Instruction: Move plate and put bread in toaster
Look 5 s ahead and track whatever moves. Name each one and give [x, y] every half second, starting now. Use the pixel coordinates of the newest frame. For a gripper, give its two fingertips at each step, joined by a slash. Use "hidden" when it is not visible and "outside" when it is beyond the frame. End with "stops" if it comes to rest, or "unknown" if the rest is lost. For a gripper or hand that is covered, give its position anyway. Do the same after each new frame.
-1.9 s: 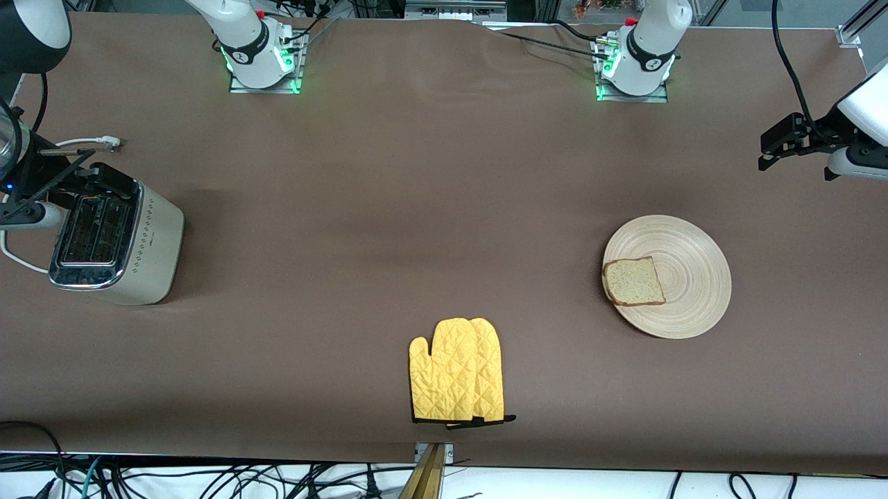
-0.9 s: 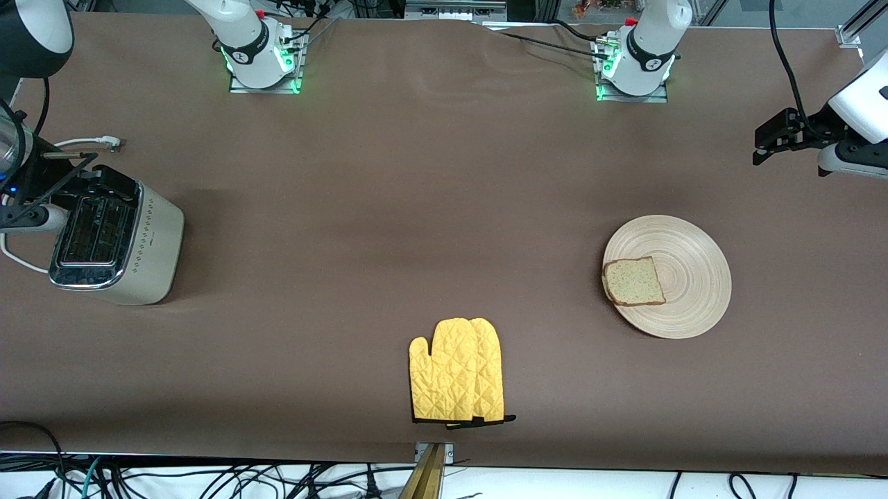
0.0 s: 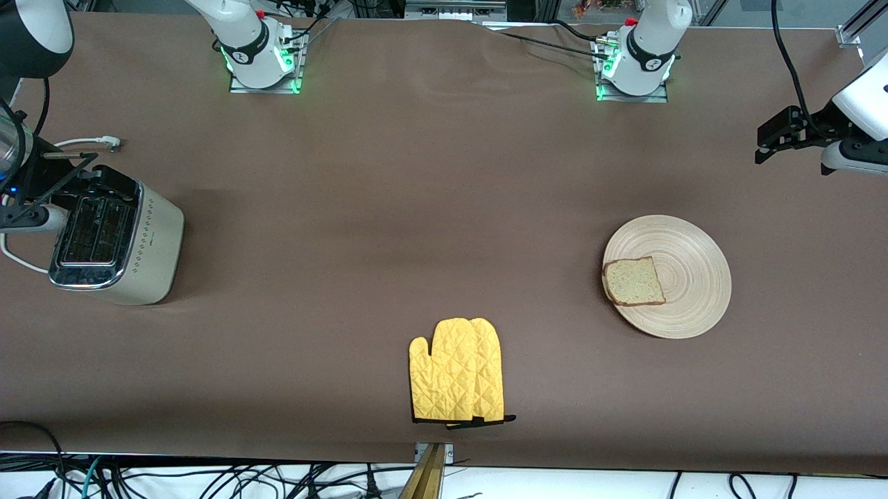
round wooden plate: [667, 276] [667, 276] [667, 276] [667, 276] [667, 276] [667, 276] [667, 276] [665, 275] [662, 275] [639, 273] [558, 259]
slice of bread: [634, 281] [634, 281] [634, 281] [634, 281] [634, 281] [634, 281] [634, 282] [632, 284] [630, 287] [606, 284] [522, 263]
robot's left gripper: [759, 159]/[820, 168] [759, 159]/[820, 168] [760, 159]/[821, 168] [761, 162]/[821, 171] [758, 168]/[818, 176] [760, 201]/[803, 203] [747, 231]/[764, 235] [733, 265]/[744, 270] [707, 274]/[711, 276] [687, 266]/[687, 266] [605, 262]/[605, 263]

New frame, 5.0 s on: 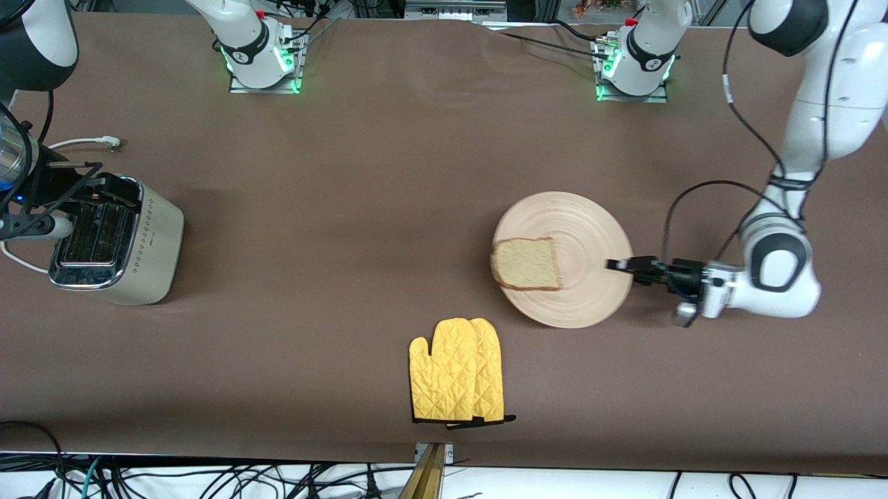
round wooden plate: [562, 259] [462, 254] [457, 245] stops
slice of bread: [526, 263] [427, 256] [426, 247] stops
robot's left gripper: [609, 263]/[609, 264] [505, 259]/[505, 260] [495, 244]/[498, 247] [546, 257]/[560, 276] [650, 262]/[677, 294] [713, 242]/[756, 278] [731, 228]/[789, 249] [731, 204]/[789, 209] [732, 194]/[790, 198] stops
robot's right gripper: [82, 211]/[137, 209] [81, 220]/[135, 219] [92, 228]/[144, 227] [154, 236]/[198, 232] [265, 246]/[306, 240] [337, 257]/[376, 252] [366, 257]/[403, 253] [383, 256]/[419, 252] [386, 254]/[422, 250] [388, 253]/[424, 248] [392, 250]/[428, 245]

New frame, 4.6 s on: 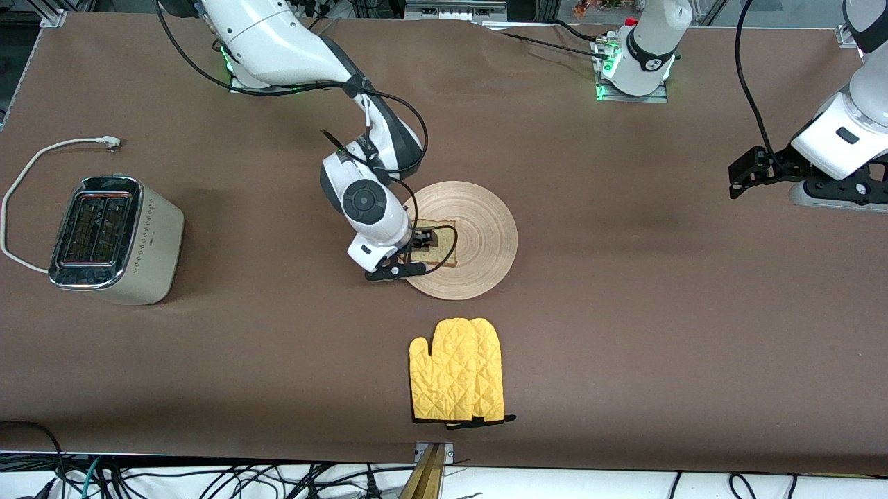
slice of bread: [426, 243] [429, 242] [432, 241] [419, 239] [402, 236] [362, 234] [215, 231] [103, 230] [87, 238] [94, 243] [96, 243]
robot's right gripper: [390, 252]/[426, 247] [393, 250]/[428, 245] [402, 251]/[418, 249] [410, 250]/[412, 249] [404, 249]/[406, 248] [343, 229]/[345, 229] [171, 221]/[174, 221] [53, 209]/[57, 209] [32, 225]/[35, 226] [39, 224]/[43, 224] [43, 216]/[47, 216]

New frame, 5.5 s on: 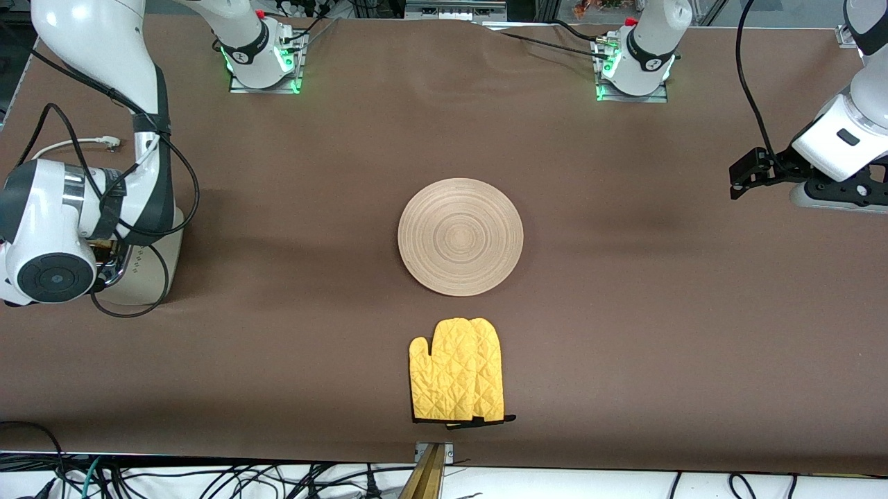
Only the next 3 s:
robot's right gripper: [39, 220]/[43, 220] [38, 229]/[42, 228] [37, 233]/[61, 231] [41, 248]/[103, 244] [103, 249]/[157, 243] [119, 253]/[174, 241] [80, 212]/[137, 200]

